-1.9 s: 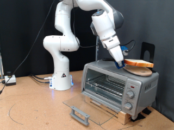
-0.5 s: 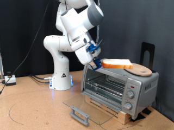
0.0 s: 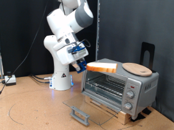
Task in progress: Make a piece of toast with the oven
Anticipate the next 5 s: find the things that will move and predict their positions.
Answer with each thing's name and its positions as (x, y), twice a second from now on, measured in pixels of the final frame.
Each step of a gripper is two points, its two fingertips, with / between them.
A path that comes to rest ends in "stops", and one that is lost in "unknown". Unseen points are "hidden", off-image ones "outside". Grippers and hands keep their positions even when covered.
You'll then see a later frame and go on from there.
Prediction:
slice of bread: (102, 67) (88, 70) (88, 79) (88, 87) (97, 85) (102, 84) (107, 81) (109, 83) (109, 84) (103, 85) (101, 86)
black spatula with blue grip block: (85, 67) (70, 69) (71, 77) (72, 85) (81, 85) (87, 83) (92, 81) (93, 81) (93, 81) (86, 82) (82, 82)
gripper: (80, 70)/(84, 67) (66, 73)/(70, 70) (64, 79)/(68, 76) (67, 89)/(70, 85) (77, 88)/(79, 84) (83, 86)/(84, 83) (91, 83)/(90, 80) (92, 84)/(90, 81) (91, 84)/(90, 81) (83, 84)/(82, 82) (80, 85)/(79, 82)

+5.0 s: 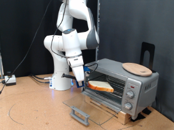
slice of bread: (101, 86) (108, 83) (111, 82) (109, 82) (106, 84) (106, 83) (107, 81) (108, 79) (110, 79) (113, 80) (114, 82)
black spatula with blue grip block: (82, 82) (92, 80) (94, 79) (92, 79) (86, 81) (84, 80) (86, 78) (87, 76) (90, 76) (94, 77) (90, 78)
gripper: (80, 85)/(79, 82) (91, 82)/(89, 82) (95, 81)/(93, 81) (91, 80)/(89, 81) (85, 83)/(83, 83) (81, 85)/(78, 85) (83, 82)/(81, 81) (86, 77)/(84, 76) (88, 78)/(86, 76) (92, 80)/(91, 78) (90, 80)/(88, 79)

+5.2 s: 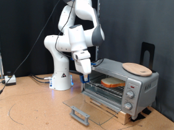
black spatula with blue grip block: (87, 78) (78, 80) (78, 73) (74, 63) (76, 58) (83, 55) (92, 53) (100, 56) (104, 60) stops
gripper: (85, 80)/(83, 79) (76, 82)/(75, 80) (77, 75)/(76, 73) (71, 64)/(71, 62) (73, 62)/(72, 59) (83, 57)/(80, 55) (93, 55)/(89, 53) (101, 56)/(98, 54) (106, 60)/(101, 57) (107, 53)/(101, 50) (104, 50)/(98, 47)

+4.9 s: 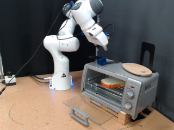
gripper: (105, 50)/(99, 47) (98, 51)/(93, 47) (88, 55)/(84, 52) (80, 59)/(77, 56) (79, 61)/(78, 52) (75, 64)/(77, 52) (71, 71)/(78, 57) (66, 76)/(73, 62) (56, 83)/(64, 70) (49, 89)/(57, 75) (46, 100)/(56, 88)

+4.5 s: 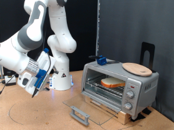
glass oven door with grey handle: (91, 109) (91, 109) (91, 109) (91, 109) (91, 109) (91, 109) (92, 106) (95, 98) (98, 90) (104, 86) (104, 86)
gripper: (49, 89)/(57, 75) (46, 100)/(56, 88) (50, 101)/(59, 88) (55, 105)/(62, 92) (56, 106)/(62, 92) (61, 108)/(66, 94) (70, 100)/(74, 87) (72, 85)/(72, 72) (78, 79)/(79, 66) (85, 74)/(86, 62) (77, 78)/(81, 65)

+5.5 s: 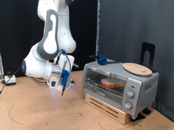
gripper: (74, 81)/(78, 68) (82, 86)/(87, 72) (88, 86)/(91, 72) (93, 92)/(96, 77) (103, 96)/(103, 80) (107, 100)/(107, 84) (113, 111)/(114, 94) (116, 117)/(118, 101) (119, 120)/(120, 103) (123, 116)/(124, 101) (128, 115)/(128, 100)

